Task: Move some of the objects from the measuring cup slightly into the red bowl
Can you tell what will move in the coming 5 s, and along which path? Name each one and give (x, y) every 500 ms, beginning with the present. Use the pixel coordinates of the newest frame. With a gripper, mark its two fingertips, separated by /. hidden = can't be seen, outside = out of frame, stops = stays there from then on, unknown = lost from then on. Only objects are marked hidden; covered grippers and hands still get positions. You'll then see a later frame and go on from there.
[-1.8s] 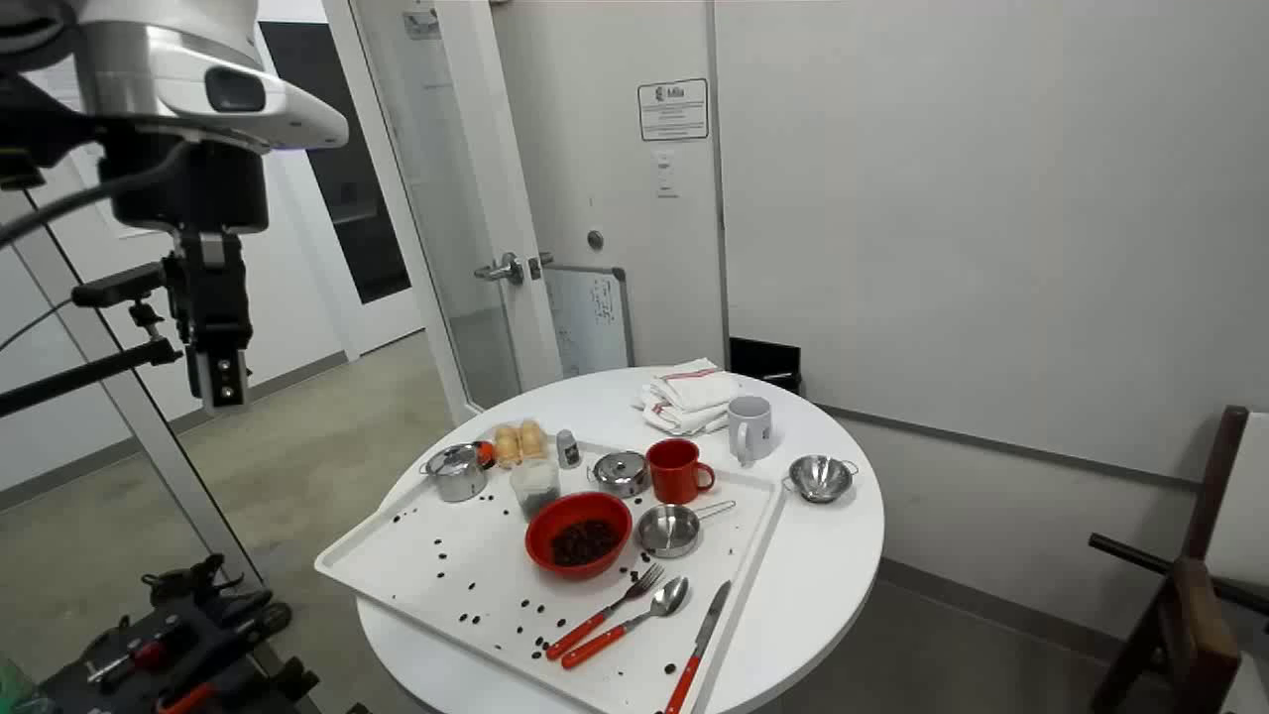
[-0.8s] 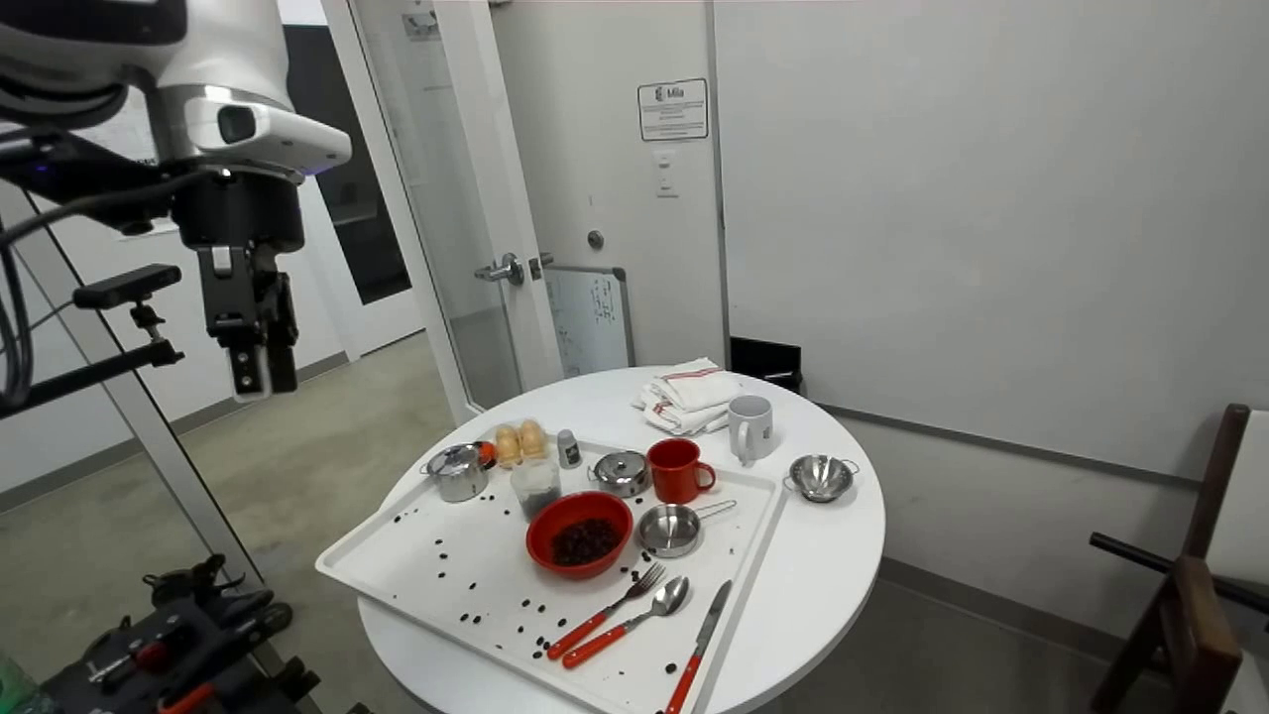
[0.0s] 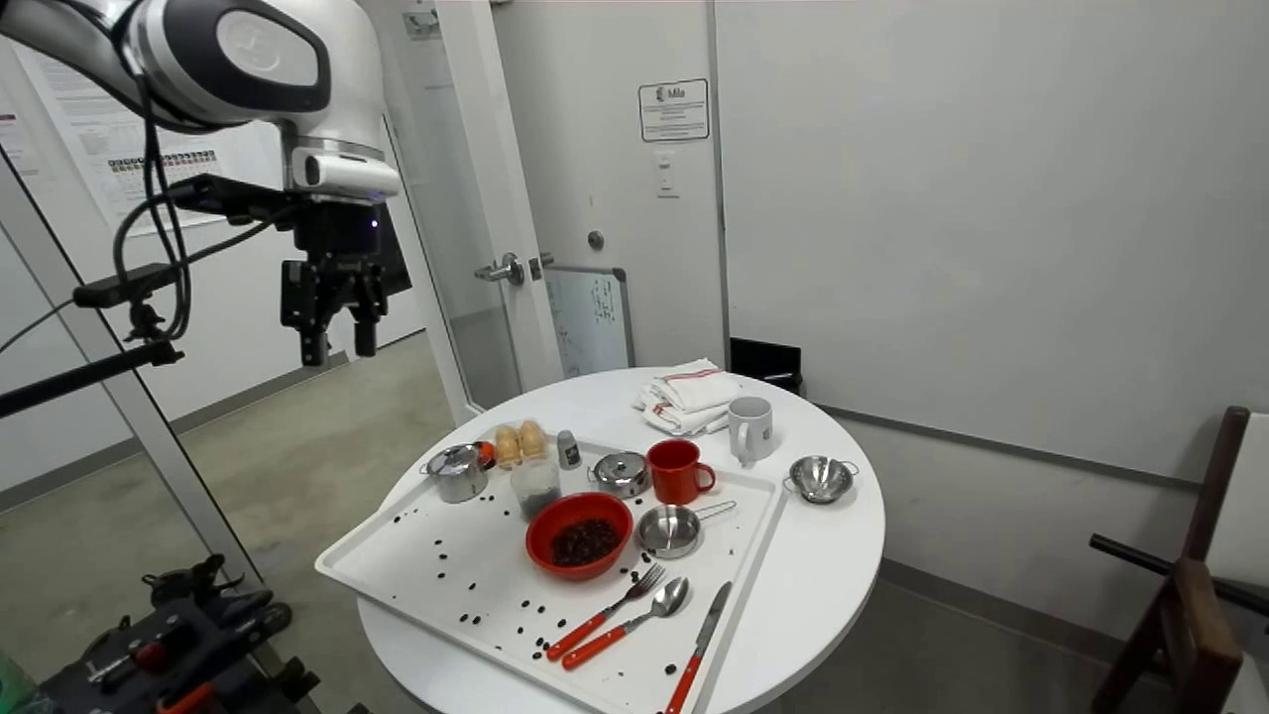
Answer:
gripper: (324, 371)/(371, 357) (367, 372)/(416, 356) (360, 377)/(405, 364) (370, 382)/(418, 366) (414, 378)/(462, 361) (451, 392)/(499, 377) (469, 403)/(516, 388) (485, 419)/(532, 407) (493, 441)/(541, 431) (491, 453)/(538, 446) (493, 469)/(540, 464)

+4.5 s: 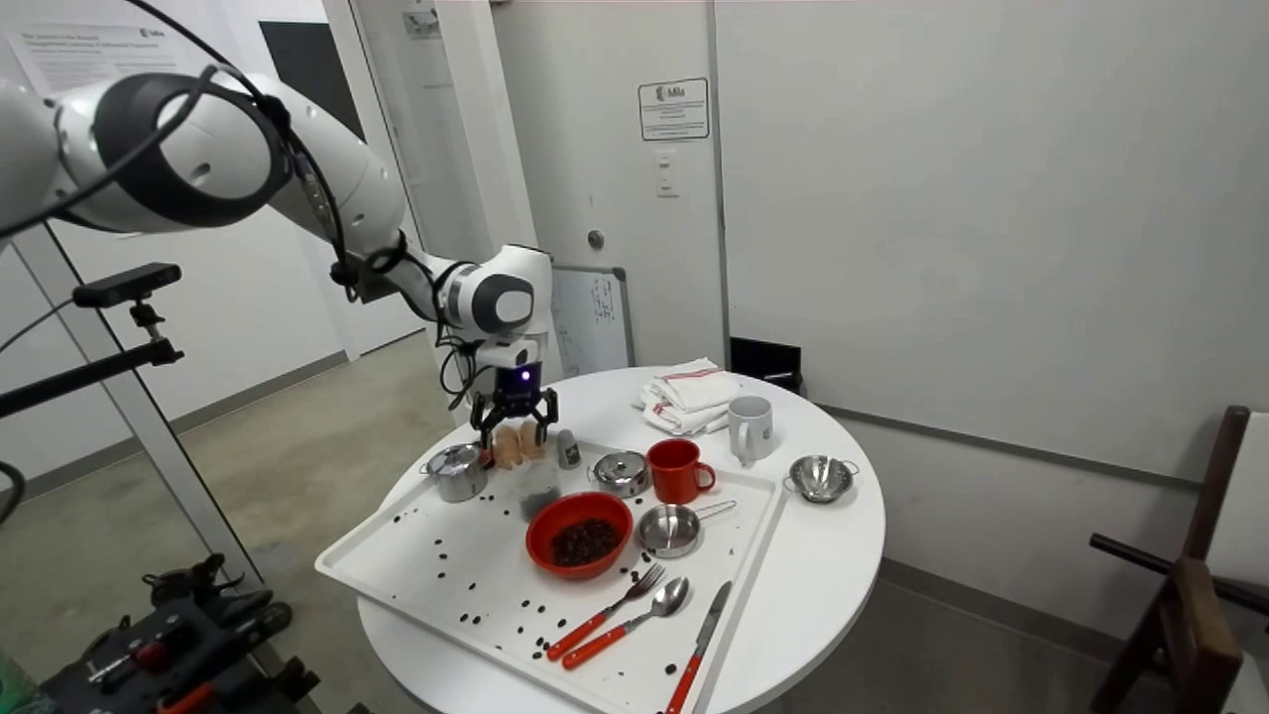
clear measuring cup with dark beans: (535, 488) (536, 487) (537, 485) (537, 482) (534, 453) (533, 427) (539, 415) (526, 429) (516, 444) (507, 446) (498, 429)
gripper: (491, 452)/(539, 445) (493, 469)/(539, 463) (505, 467)/(535, 463) (515, 465)/(528, 463) (518, 454)/(531, 452) (506, 395)/(520, 393) (516, 384)/(530, 383) (503, 397)/(517, 397) (491, 412)/(505, 412) (482, 409)/(495, 408) (475, 394)/(487, 392)

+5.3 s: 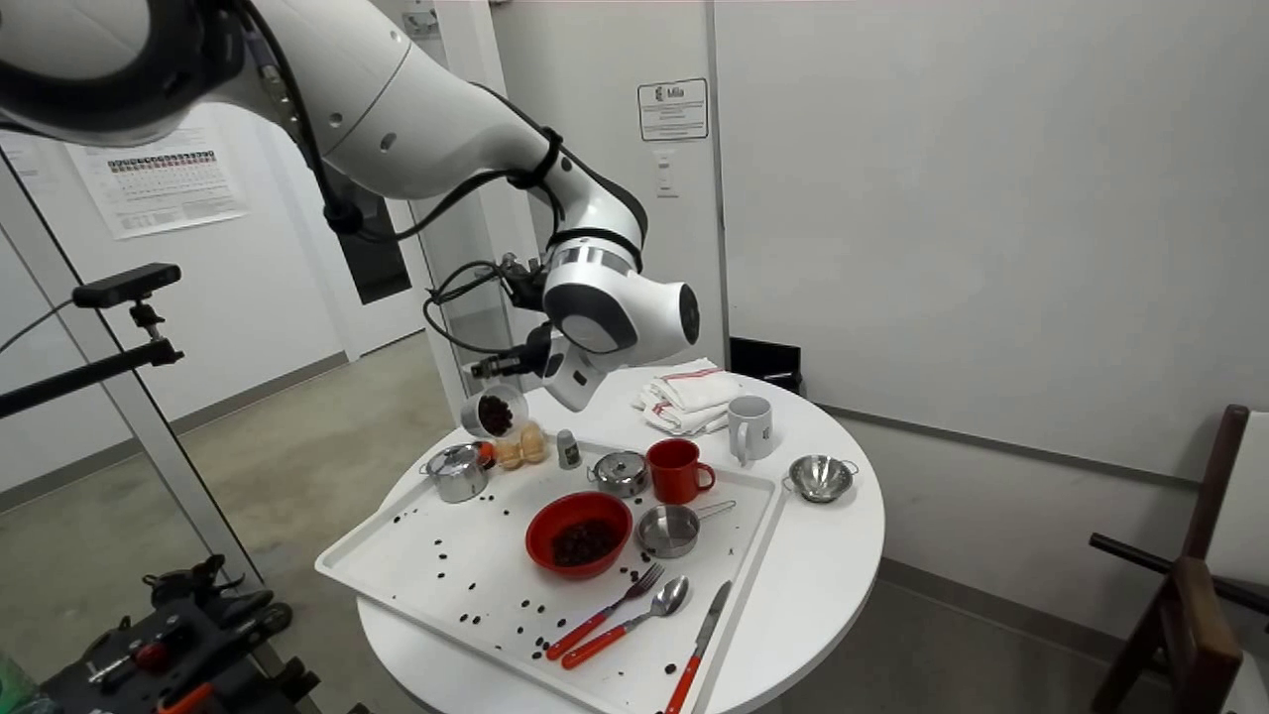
clear measuring cup with dark beans: (494, 413) (497, 411) (501, 410) (507, 410) (514, 416) (525, 419) (553, 422) (571, 420) (571, 406) (566, 400) (555, 394)
gripper: (473, 378)/(486, 376) (480, 362)/(493, 360) (483, 369)/(497, 367) (490, 375)/(504, 374) (494, 378)/(508, 377) (507, 384)/(520, 383) (540, 386)/(554, 386) (560, 382)/(574, 383) (567, 370)/(581, 373) (560, 366)/(574, 368) (544, 362)/(559, 361)

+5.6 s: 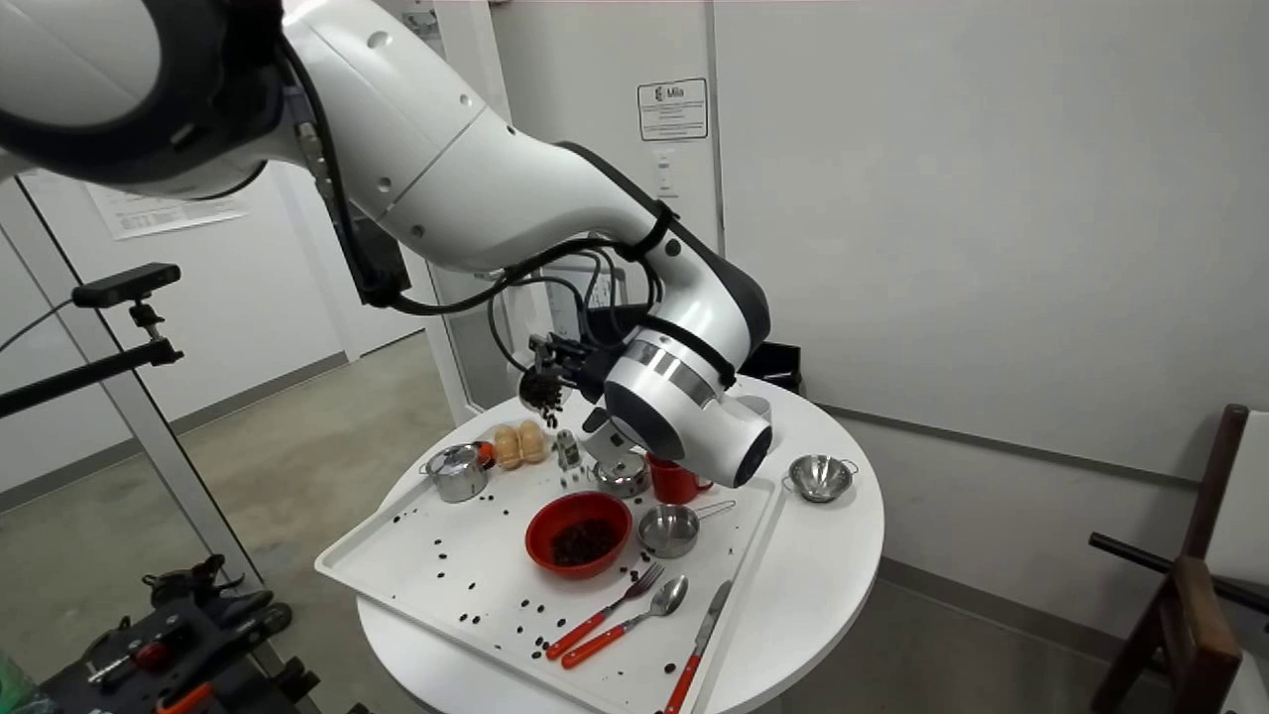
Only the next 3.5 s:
clear measuring cup with dark beans: (543, 385) (538, 387) (535, 402) (543, 428) (544, 443) (537, 448) (537, 466) (533, 480)
gripper: (529, 346)/(543, 345) (526, 349)/(540, 348) (524, 368)/(538, 367) (531, 392)/(545, 393) (530, 416)/(544, 415) (509, 411)/(523, 409) (512, 441)/(525, 438) (507, 461)/(520, 458)

